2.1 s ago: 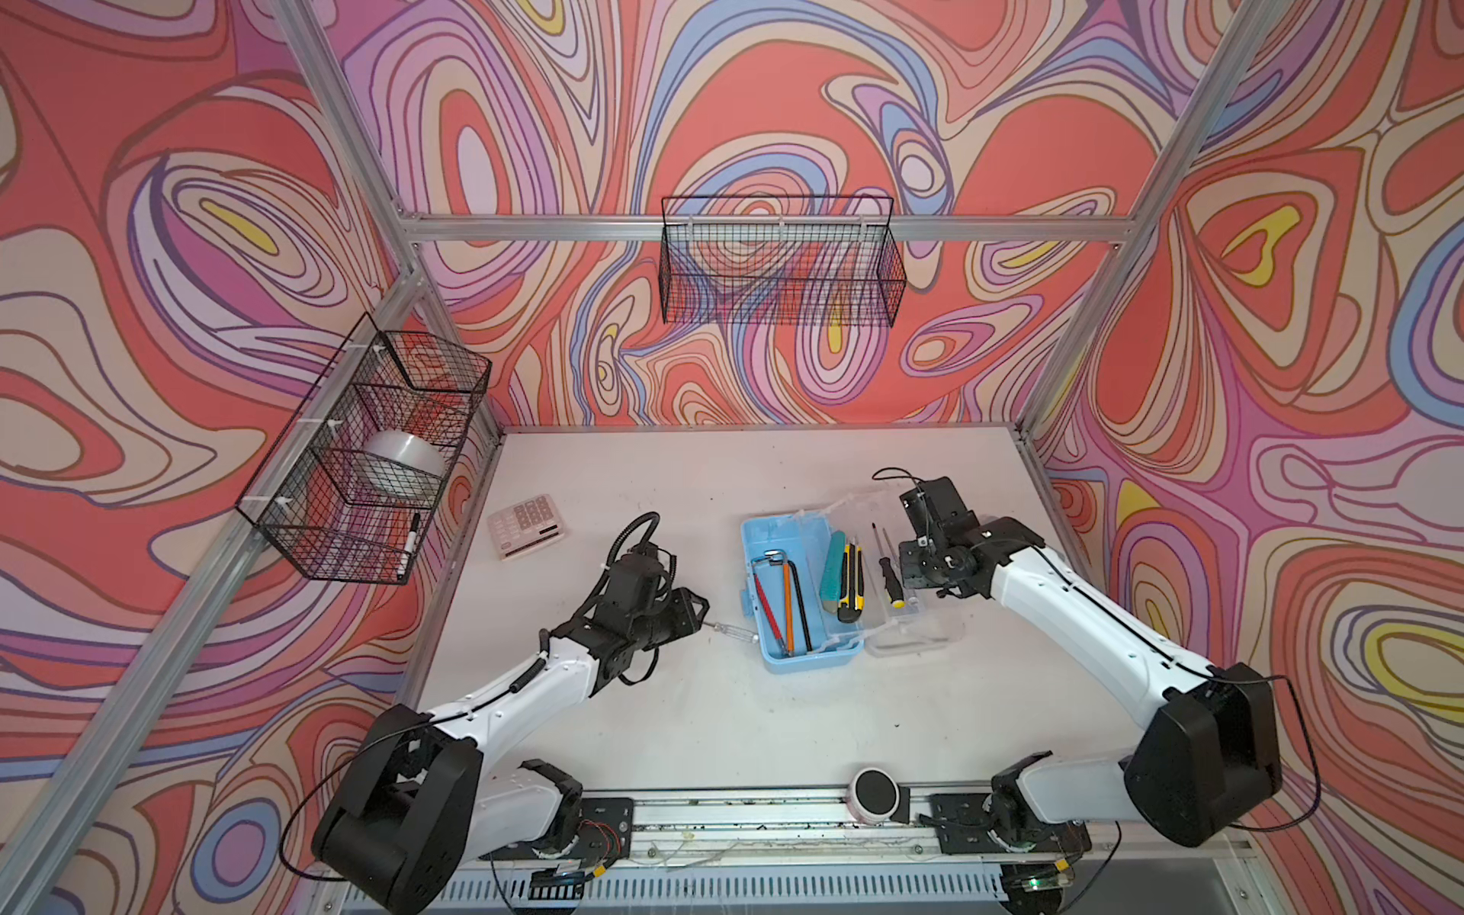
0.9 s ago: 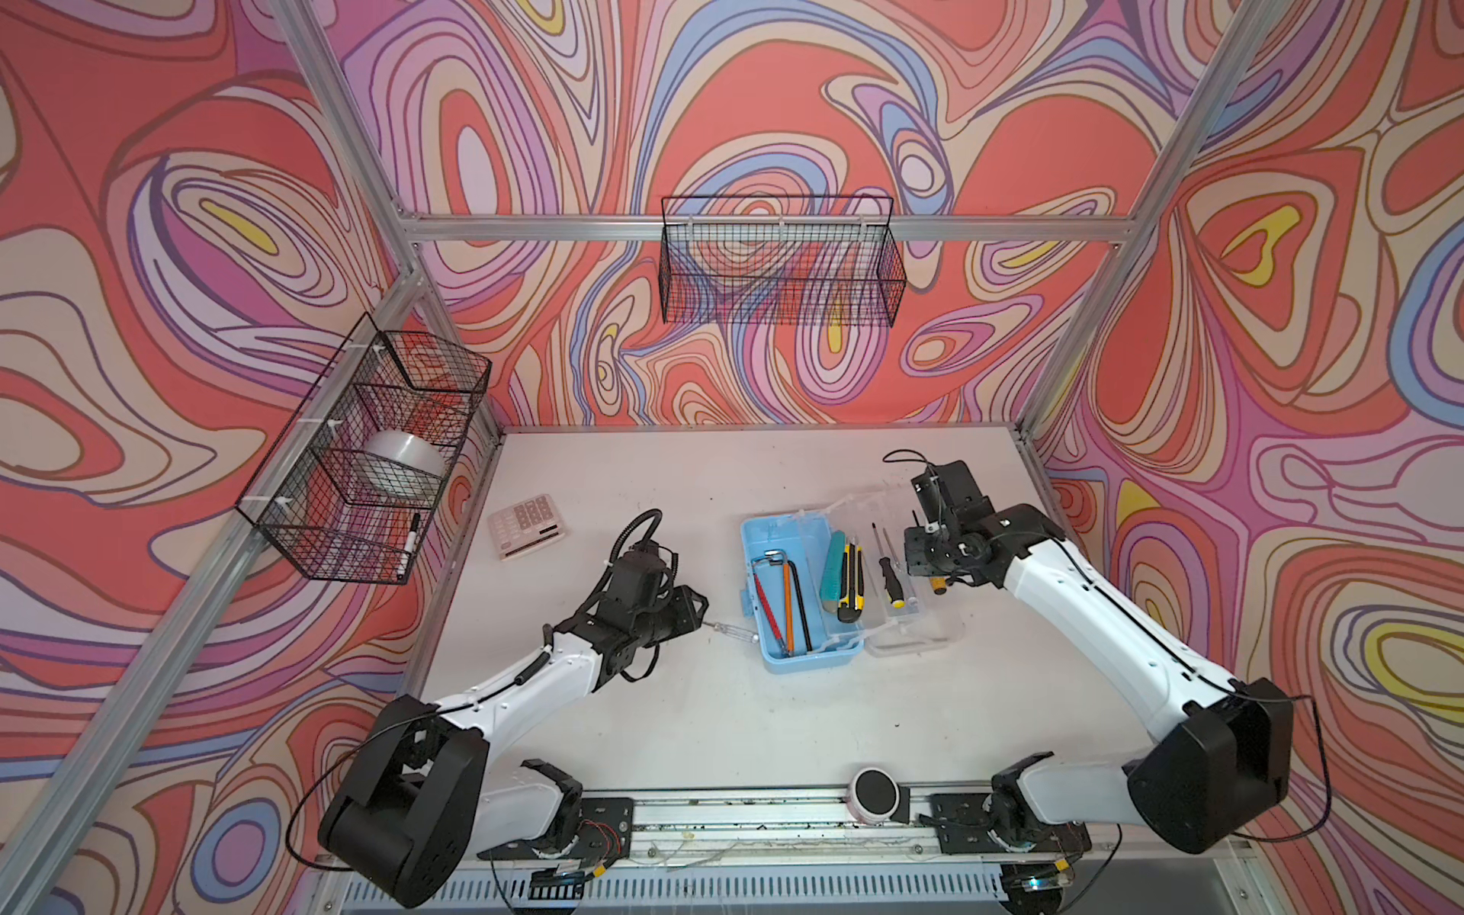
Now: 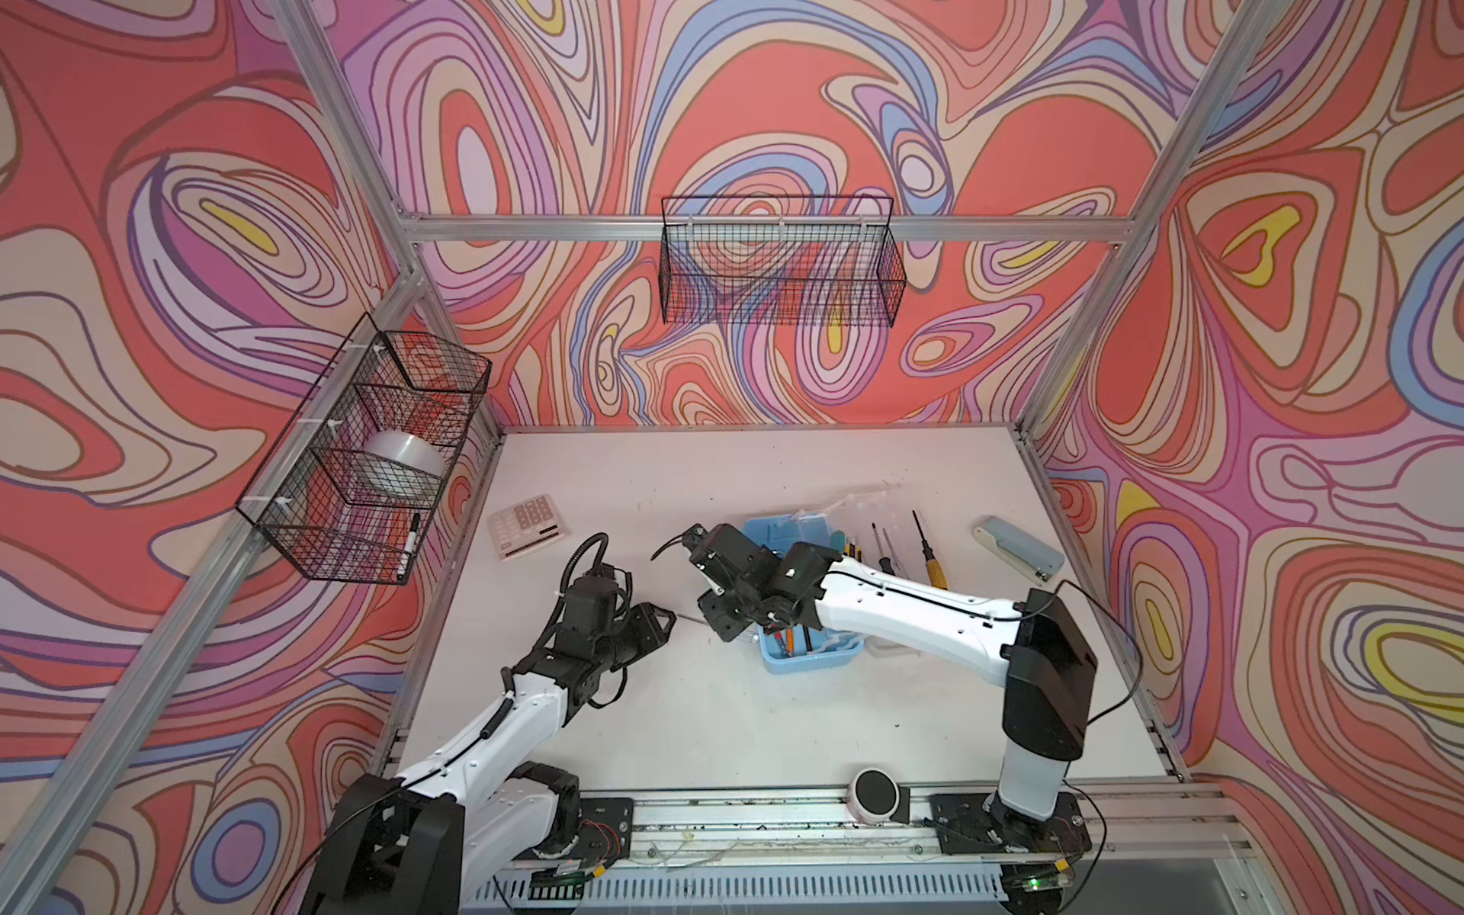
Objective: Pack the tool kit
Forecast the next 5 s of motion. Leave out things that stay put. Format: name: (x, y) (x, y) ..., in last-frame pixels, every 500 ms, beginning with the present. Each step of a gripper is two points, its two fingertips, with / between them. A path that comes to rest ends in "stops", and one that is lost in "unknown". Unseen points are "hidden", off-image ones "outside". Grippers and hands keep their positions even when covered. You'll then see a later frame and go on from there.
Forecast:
small clear-handled screwdriver: (727, 629) (727, 629) (727, 629) (728, 632) (729, 638) (727, 642) (729, 597) (805, 533) (887, 530) (910, 557) (910, 560)
robot's left gripper: (658, 626)/(673, 617) (660, 628)/(673, 619) (660, 632)/(673, 623) (660, 633)/(674, 624) (660, 634)/(673, 625) (661, 635)/(675, 626) (660, 628)/(673, 620) (658, 618)/(672, 610) (663, 612)/(677, 604) (673, 607)/(688, 600) (687, 584)/(702, 578)
robot's right gripper: (709, 611)/(729, 595) (712, 632)/(727, 616) (716, 633)/(729, 618) (719, 637)/(727, 628) (721, 639)/(730, 631) (725, 640)/(729, 636) (721, 630)/(725, 626) (808, 545)/(814, 543) (921, 549)/(928, 548) (922, 563)/(929, 562) (919, 561)/(934, 560)

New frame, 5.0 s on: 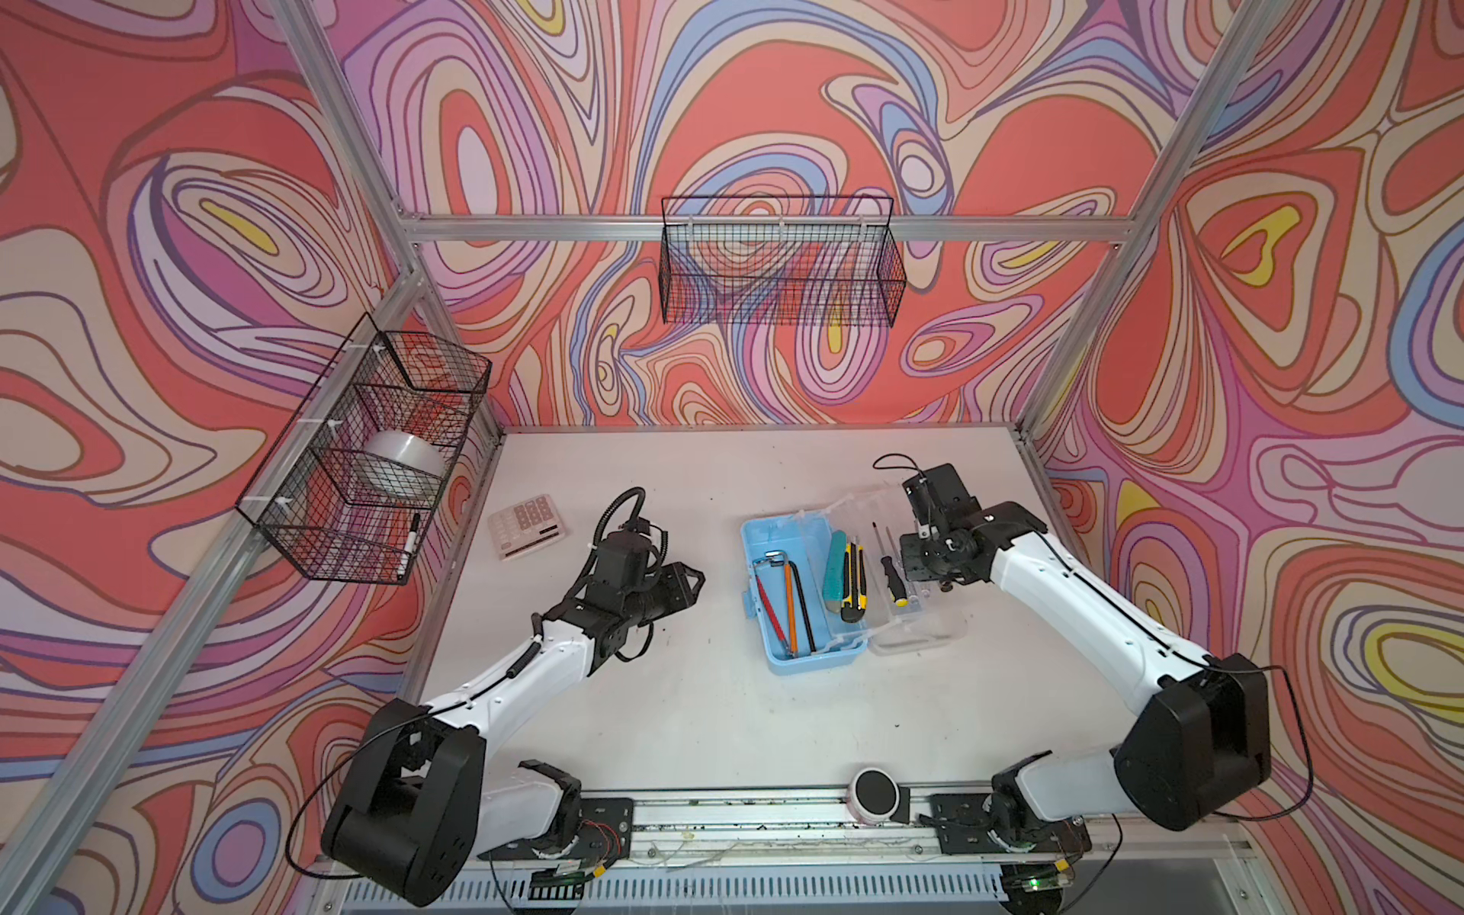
blue toolbox with clear lid: (844, 581) (844, 581) (844, 581) (837, 579) (819, 573) (814, 572) (817, 570) (823, 561) (803, 553) (784, 554) (780, 562)
small clear-handled screwdriver: (910, 560) (910, 563) (910, 563) (901, 560) (878, 555) (872, 554) (873, 554) (875, 551) (844, 538) (823, 533) hidden
robot's left gripper: (687, 584)/(702, 578) (714, 559)/(732, 553) (737, 541)/(758, 538) (737, 541)/(749, 539) (705, 535)/(716, 533) (710, 533)/(721, 531) (717, 530)/(722, 529) (735, 535)/(739, 534) stops
robot's right gripper: (919, 561)/(934, 560) (957, 550)/(986, 557) (957, 563)/(987, 574) (972, 583)/(1000, 598) (942, 611)/(963, 627) (920, 602)/(933, 613) (915, 608)/(915, 608) (933, 600)/(934, 600) (906, 569)/(907, 569) (834, 538)/(840, 537) (769, 549)/(788, 547)

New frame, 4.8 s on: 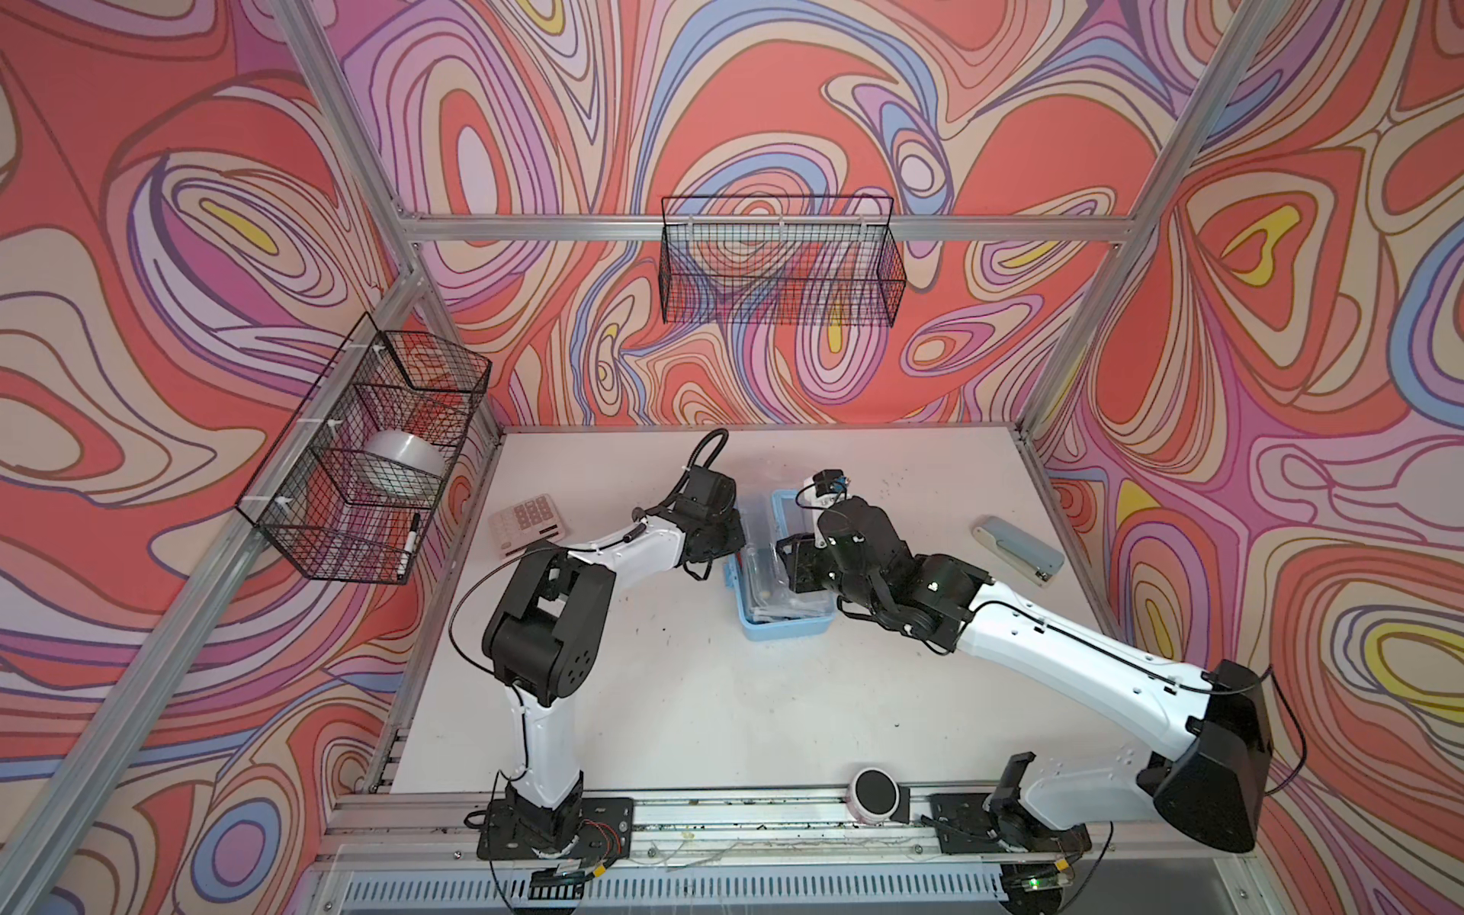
robot's left gripper: (734, 539)/(739, 537) (717, 524)/(736, 519) (681, 571)/(710, 567) (698, 590)/(731, 592) (704, 590)/(735, 593) (706, 585)/(737, 587) (701, 574)/(732, 576) (692, 560)/(725, 562) (697, 551)/(727, 550) (709, 551)/(730, 547) (727, 549)/(737, 547)

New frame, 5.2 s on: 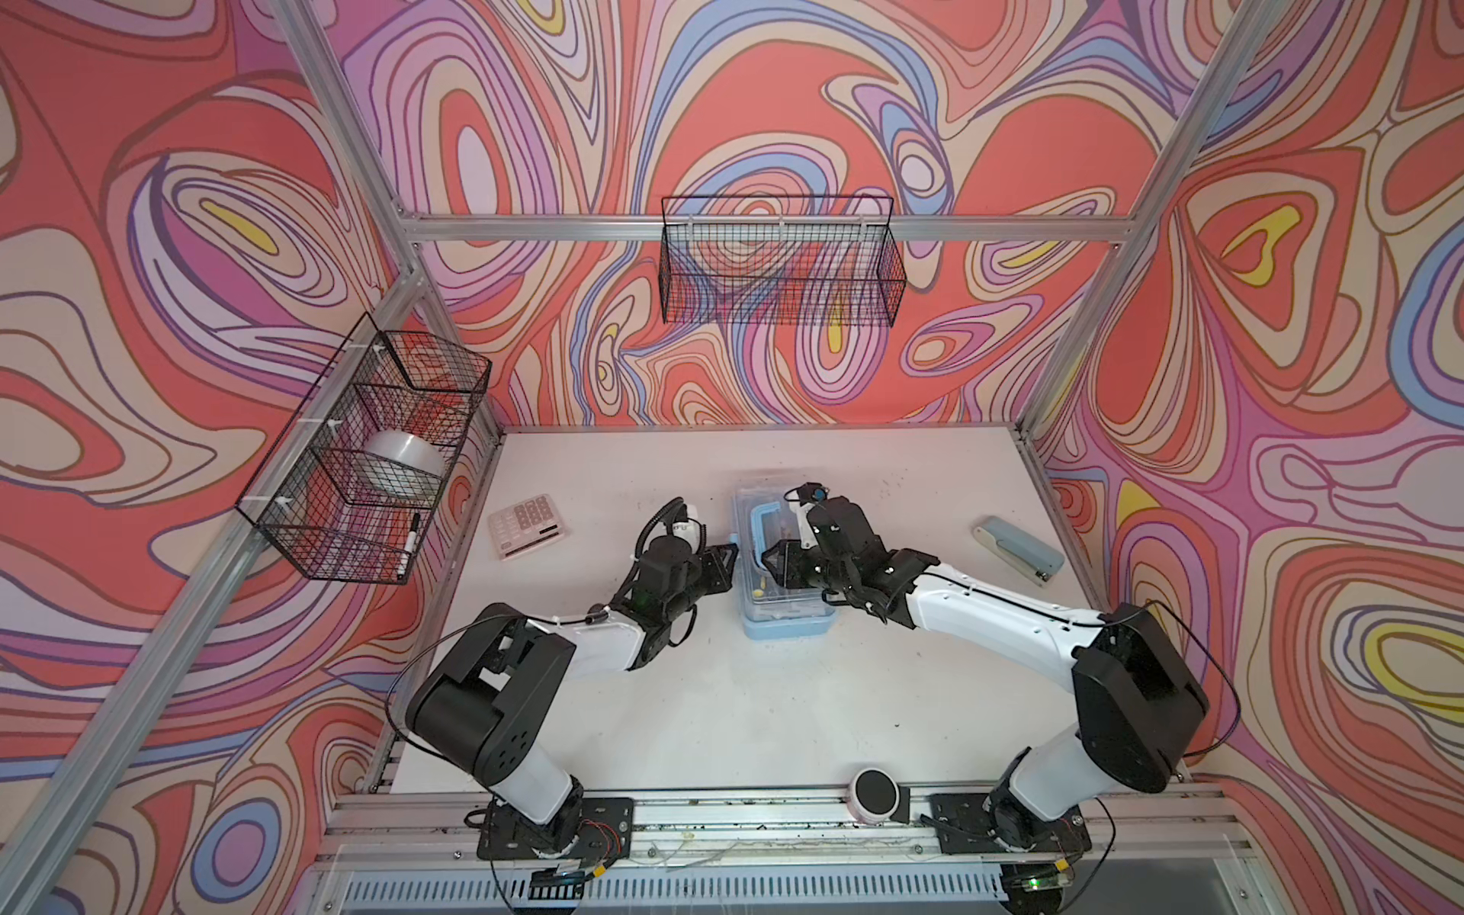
robot's left gripper: (729, 551)/(737, 549) (732, 552)/(737, 550) (736, 554)/(743, 552) (733, 557)/(742, 555) (734, 557)/(743, 553) (733, 554)/(740, 550) (733, 552)/(739, 547) (733, 551)/(740, 546) (676, 514)/(719, 502) (560, 544)/(619, 542) (548, 568)/(602, 561)
robot's right gripper: (763, 558)/(780, 558) (763, 555)/(778, 555) (791, 532)/(815, 535) (814, 538)/(844, 542) (803, 550)/(827, 555) (804, 541)/(822, 548) (803, 537)/(818, 544) (803, 535)/(819, 542) (832, 507)/(867, 521) (886, 483)/(940, 488) (919, 531)/(972, 536)

